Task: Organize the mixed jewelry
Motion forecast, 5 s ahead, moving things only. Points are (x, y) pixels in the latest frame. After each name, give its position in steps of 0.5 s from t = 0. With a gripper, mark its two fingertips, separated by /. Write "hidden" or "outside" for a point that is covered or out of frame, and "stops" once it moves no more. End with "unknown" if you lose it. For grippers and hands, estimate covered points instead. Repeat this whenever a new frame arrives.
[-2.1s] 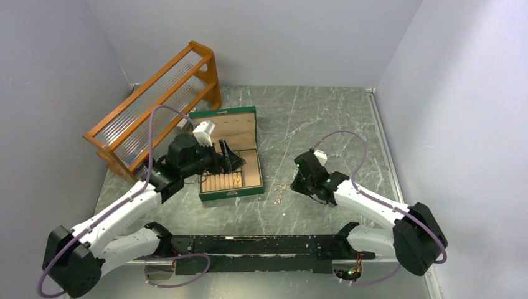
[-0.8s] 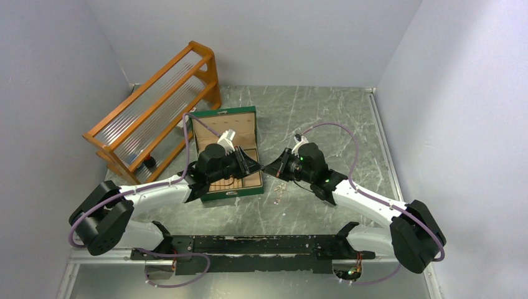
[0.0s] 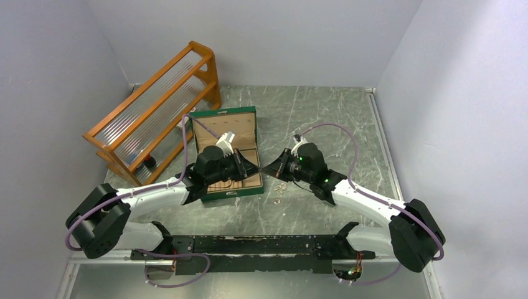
robot's left gripper: (261, 170)/(261, 170) (262, 164)/(262, 164) (255, 159)/(255, 159) (256, 165)/(256, 165) (256, 166)/(256, 166) (256, 166)/(256, 166) (256, 166)/(256, 166) (256, 167)/(256, 167) (254, 159)/(255, 165) (196, 163)/(218, 159) (192, 183)/(201, 180)

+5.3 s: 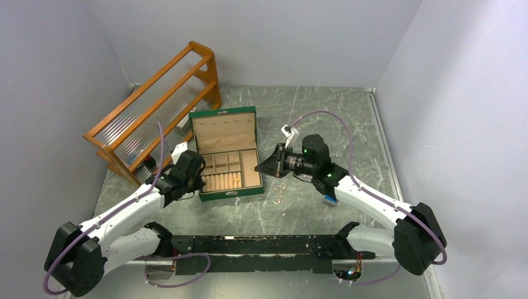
small gold ring: (254, 169) (242, 177) hidden hidden hidden hidden hidden hidden hidden (246, 176) (246, 176)
robot's left gripper: (199, 182)/(201, 181) (209, 184)/(213, 182) (199, 179)/(213, 174) (193, 168)/(209, 165) (193, 168)/(209, 165) (194, 169)/(209, 166) (194, 169)/(209, 166) (194, 169)/(209, 166) (194, 169)/(211, 166) (199, 166)/(219, 164) (205, 164)/(222, 163)
robot's right gripper: (255, 168)/(255, 168) (244, 175)/(244, 175) (238, 175)/(238, 175) (239, 177)/(239, 177) (239, 178)/(239, 178) (239, 179)/(239, 179) (238, 177)/(238, 177) (236, 178)/(240, 177) (235, 167)/(241, 166) (276, 158)/(284, 159) (281, 182)/(287, 182)

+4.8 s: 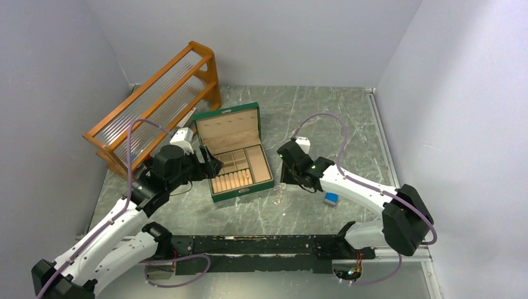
thin silver necklace: (280, 188) (280, 188) (280, 188) (283, 190) (283, 190) (283, 189) (283, 189) (285, 188) (291, 186) (292, 179) (292, 171)
pale gold chain: (278, 198) (278, 198) (278, 198) (285, 198) (286, 198) (286, 198) (286, 198) (288, 194) (294, 190) (299, 182) (306, 177)
robot's left gripper: (204, 164)/(222, 163) (205, 164)/(222, 163) (205, 165)/(222, 164) (205, 166)/(223, 164) (205, 166)/(223, 164) (205, 165)/(223, 164) (209, 165)/(226, 165) (232, 169)/(246, 172) (261, 167)/(274, 174) (272, 164)/(283, 171) (278, 163)/(287, 169)
robot's right gripper: (283, 177)/(289, 177) (281, 189)/(285, 190) (284, 191)/(284, 191) (296, 193)/(296, 194) (290, 187)/(295, 187) (289, 187)/(293, 187) (292, 188)/(292, 188) (296, 180)/(296, 180) (298, 176)/(298, 176) (295, 168)/(295, 168) (291, 158)/(291, 158)

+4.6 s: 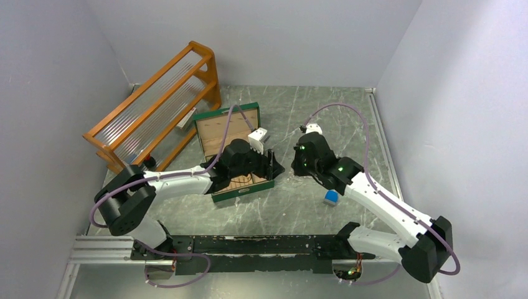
thin silver necklace: (293, 177) (291, 169) (290, 167) (288, 165) (287, 164) (278, 158) (263, 148) (251, 137) (246, 128) (244, 126) (242, 126)
pale gold chain: (300, 180) (309, 176) stops
robot's left gripper: (273, 163)/(285, 169) (281, 162)/(290, 169) (284, 159)/(290, 166) (286, 158)/(291, 163) (289, 161)/(289, 161) (278, 154)/(278, 154) (258, 137)/(258, 137) (237, 126)/(237, 126) (236, 119)/(236, 119) (234, 120)/(234, 120) (234, 121)/(239, 122)
robot's right gripper: (293, 165)/(293, 165) (290, 157)/(290, 157) (289, 157)/(289, 157) (289, 155)/(289, 155) (289, 154)/(289, 154) (285, 148)/(285, 148) (264, 139)/(264, 139) (247, 121)/(247, 121) (244, 115)/(244, 115) stops

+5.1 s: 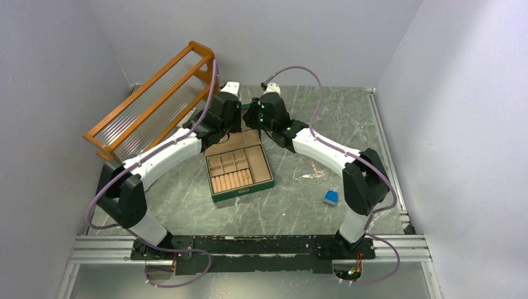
robot's left gripper: (234, 120)/(239, 121) (218, 135)/(233, 136) (207, 140)/(226, 138) (209, 142)/(229, 140) (214, 144)/(232, 143) (228, 138)/(244, 137) (234, 138)/(248, 137) (235, 134)/(248, 133) (238, 132)/(251, 131) (243, 136)/(249, 136) (246, 134)/(246, 134)
robot's right gripper: (244, 116)/(248, 117) (250, 124)/(256, 126) (251, 129)/(256, 133) (248, 127)/(253, 133) (250, 134)/(251, 136) (252, 137)/(252, 137) (251, 138)/(251, 138) (254, 140)/(254, 140) stops

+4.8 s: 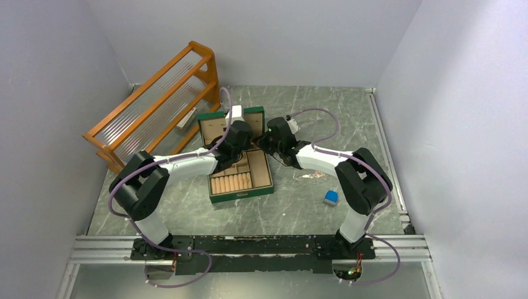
robot's left gripper: (246, 135)/(246, 135) (247, 128)/(248, 128) (248, 125)/(248, 125) (248, 130)/(248, 130) (247, 134)/(249, 134) (247, 136)/(251, 136) (236, 136)/(247, 134) (226, 134)/(241, 132) (196, 162)/(217, 158) stops
robot's right gripper: (255, 141)/(255, 141) (255, 141)/(255, 141) (255, 142)/(255, 142) (257, 145)/(257, 145) (257, 145)/(257, 145) (258, 145)/(258, 145) (259, 138)/(260, 139) (262, 133)/(266, 137) (263, 157)/(275, 159) (263, 169)/(268, 169) (268, 167)/(270, 167)

